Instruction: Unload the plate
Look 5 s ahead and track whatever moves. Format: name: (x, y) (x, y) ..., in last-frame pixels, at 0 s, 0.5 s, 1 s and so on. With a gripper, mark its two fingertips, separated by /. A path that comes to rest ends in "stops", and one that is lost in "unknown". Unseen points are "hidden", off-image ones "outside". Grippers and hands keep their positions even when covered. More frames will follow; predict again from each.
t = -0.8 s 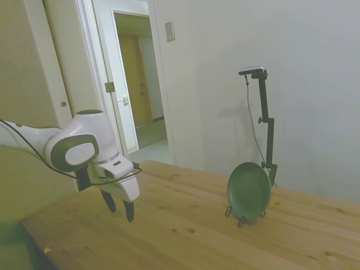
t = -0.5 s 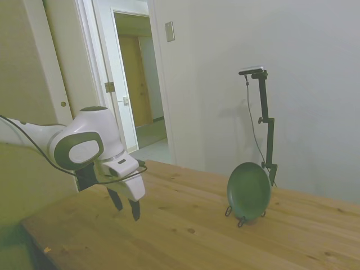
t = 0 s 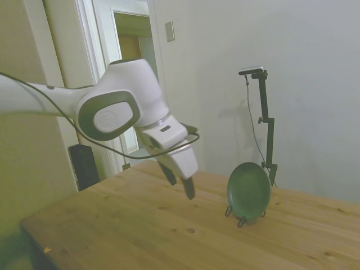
gripper: (191, 197)/(174, 184) (250, 182)/(228, 167) (280, 177)/(261, 161) (290, 172)/(269, 158) (303, 174)/(278, 165) (286, 176)/(262, 167) (282, 172)/(257, 169) (282, 171)/(256, 171) (282, 169)/(257, 173) stops

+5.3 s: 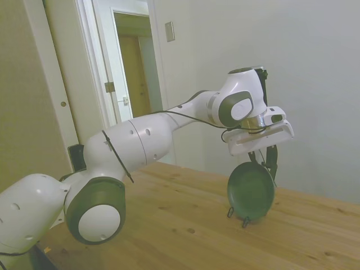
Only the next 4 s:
green plate: (251, 191) (252, 187) (245, 173) (222, 175) (199, 177) (185, 183) (186, 190) stops
black wire plate stand: (250, 204) (250, 200) (241, 201) stops
gripper: (276, 167)/(260, 171) (269, 167)/(263, 168) (265, 157)/(265, 157) (235, 135)/(235, 135) (205, 157)/(205, 157) (205, 181)/(205, 181) (206, 190)/(206, 190) (207, 189)/(206, 188) (210, 167)/(200, 164)

